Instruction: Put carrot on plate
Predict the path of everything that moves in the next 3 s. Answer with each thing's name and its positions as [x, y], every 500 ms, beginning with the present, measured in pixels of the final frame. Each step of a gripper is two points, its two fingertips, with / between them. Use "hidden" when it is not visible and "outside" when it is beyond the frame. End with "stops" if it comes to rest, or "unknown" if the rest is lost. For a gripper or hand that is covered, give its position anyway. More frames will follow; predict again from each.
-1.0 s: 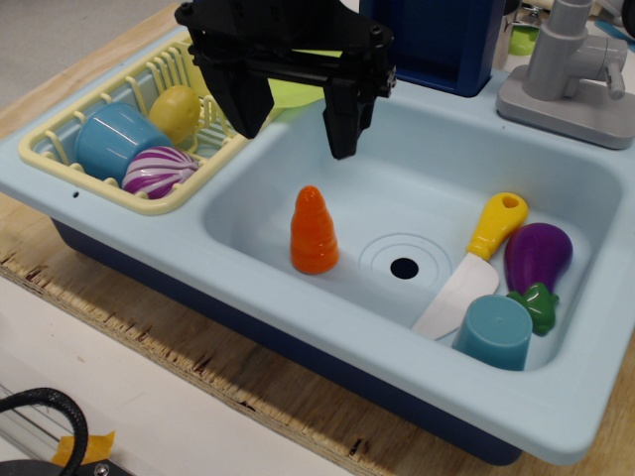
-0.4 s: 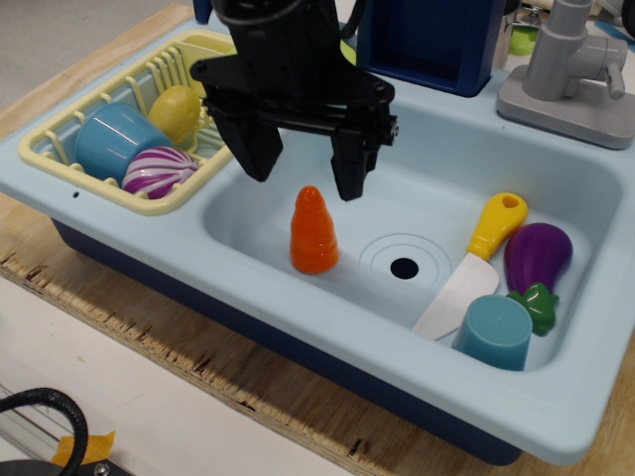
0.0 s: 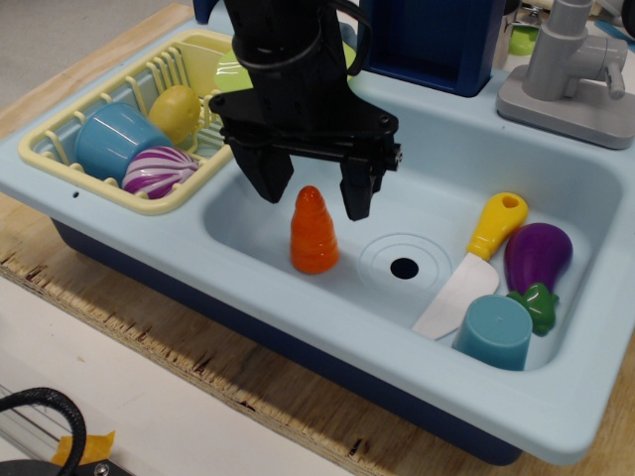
orange toy carrot: [314, 233] [315, 216] [316, 198] [315, 166] [303, 74] [296, 37] [294, 36]
black robot gripper: [273, 201]/[358, 219] [278, 195]/[352, 210] [283, 188]/[346, 201] [284, 163]/[338, 174] [271, 68]/[323, 78] [265, 30]/[312, 38] [263, 31]/[304, 36]

